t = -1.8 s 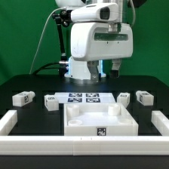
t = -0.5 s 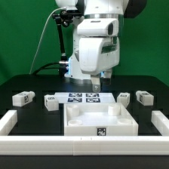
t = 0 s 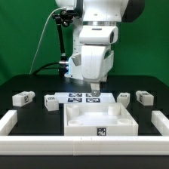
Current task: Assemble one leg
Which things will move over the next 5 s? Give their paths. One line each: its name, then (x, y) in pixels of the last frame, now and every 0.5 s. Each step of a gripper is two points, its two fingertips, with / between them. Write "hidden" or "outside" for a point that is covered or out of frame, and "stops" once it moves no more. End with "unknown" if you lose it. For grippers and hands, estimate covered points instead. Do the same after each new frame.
white square tabletop: (98, 120) (98, 120) (98, 120) (98, 120) (98, 120) (98, 120) (97, 118) (105, 117) (114, 118) (118, 122) (125, 127)
gripper: (96, 95)/(101, 89) (98, 101)/(93, 97) (100, 103)/(95, 100) (100, 104)/(96, 100) (100, 112)/(97, 107) (99, 112)/(97, 108) (98, 110)/(98, 110) (104, 108)/(104, 108) (112, 108)/(112, 107) (116, 112)/(115, 111) (124, 116)/(123, 115)

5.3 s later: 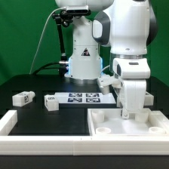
gripper: (125, 117)/(124, 116) (126, 119)/(123, 114) (127, 121)/(122, 112) (127, 106)/(124, 98) (127, 97)/(126, 90) (120, 95)/(133, 90) (137, 91)/(158, 89) (138, 92)/(158, 90) (136, 90)/(156, 89) (135, 93)/(154, 93) (138, 93)/(157, 92)

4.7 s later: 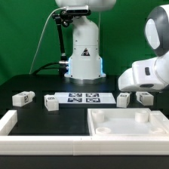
white table leg with tags: (145, 98) (145, 98) (145, 98) (145, 98) (143, 98) (142, 87) (145, 79) (146, 77) (148, 71) (154, 74) (157, 77)
gripper: (135, 93)/(155, 93) (137, 94)/(156, 93) (134, 96)/(153, 95) (133, 97)/(151, 97) (138, 97)/(146, 97) (138, 94)/(146, 94) (139, 72)/(148, 73) (140, 77)/(149, 77) (141, 70)/(151, 69) (143, 75)/(153, 74) (150, 76)/(160, 75)

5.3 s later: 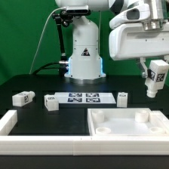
white table leg with tags: (157, 78) (160, 86) (162, 96) (161, 101) (160, 108) (159, 113) (159, 115) stops
gripper: (150, 77)/(160, 76) (152, 85)/(163, 83) (154, 96)/(166, 95) (154, 100)/(166, 98) (151, 108)/(163, 106) (150, 113)/(162, 111) (149, 115)/(163, 113) (143, 116)/(167, 113) (144, 103)/outside (148, 105)/outside (148, 108)/outside

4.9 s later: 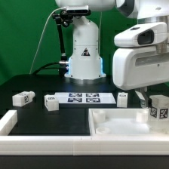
gripper: (149, 107)/outside (150, 109)/outside (154, 108)/(166, 106) (149, 109)/(165, 108) (149, 107)/(160, 109) (150, 106)/(163, 110) (145, 105)/outside (143, 107)/outside (144, 108)/outside (152, 108)/(166, 106) (151, 107)/(166, 108)

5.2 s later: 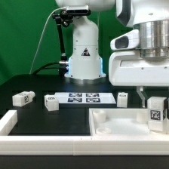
gripper: (151, 107)/(165, 108) (152, 107)/(161, 109) (154, 107)/(161, 109) (143, 106)/outside (145, 104)/outside (142, 107)/outside (146, 106)/(166, 104) (150, 106)/(164, 106) (152, 106)/(166, 107) (155, 105)/(165, 108) (158, 105)/(164, 109)

